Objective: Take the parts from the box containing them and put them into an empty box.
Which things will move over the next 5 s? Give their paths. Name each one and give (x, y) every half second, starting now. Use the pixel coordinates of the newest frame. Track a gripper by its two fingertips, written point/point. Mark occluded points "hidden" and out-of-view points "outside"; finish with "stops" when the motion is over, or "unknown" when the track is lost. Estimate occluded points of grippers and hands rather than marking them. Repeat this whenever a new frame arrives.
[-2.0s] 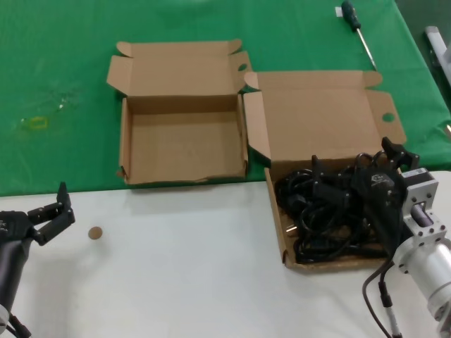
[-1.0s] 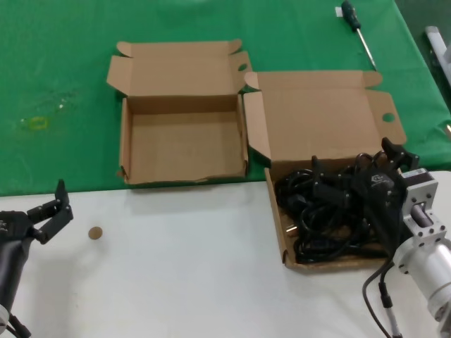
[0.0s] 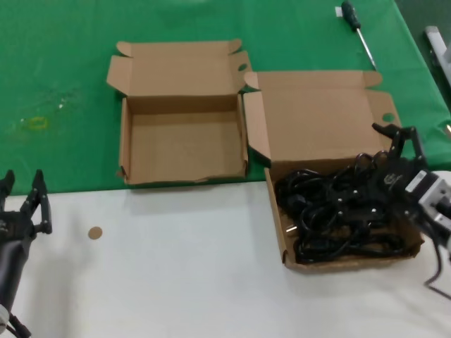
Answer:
black bundled power cord: (337, 198) (337, 198) (337, 198) (337, 197) (336, 193) (335, 189) (334, 185) (335, 176) (311, 152) (249, 134) (203, 129)
robot's left gripper: (11, 178)/(42, 176) (22, 175)/(32, 175) stops
robot's right gripper: (328, 185)/(375, 129) (346, 207)/(361, 135) (360, 219)/(352, 149) (359, 210)/(344, 148) (352, 207)/(338, 154) (342, 200)/(334, 170) (343, 196)/(339, 182) (346, 184)/(344, 174) (320, 152)/(319, 141) (249, 137)/(248, 126) (199, 136)/(198, 125)

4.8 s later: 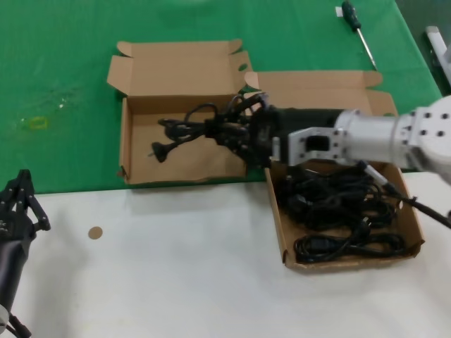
black bundled power cord: (209, 129) (194, 129) (194, 129) (194, 134) stops
robot's left gripper: (24, 175)/(30, 175) (24, 175)/(30, 175) (24, 175)/(30, 175) (24, 175)/(30, 175) (24, 175)/(30, 175) (22, 175)/(32, 175) (13, 177)/(40, 175) outside/(52, 178) outside/(61, 182) outside/(64, 183) outside/(64, 184)
robot's right gripper: (213, 134)/(212, 123) (193, 134)/(192, 124) (198, 133)/(197, 122) (192, 134)/(190, 116) (198, 138)/(195, 97) (202, 147)/(204, 87) (209, 153)/(231, 88) (226, 153)/(266, 96) (255, 154)/(308, 110) (293, 157)/(356, 130) (318, 160)/(385, 143)

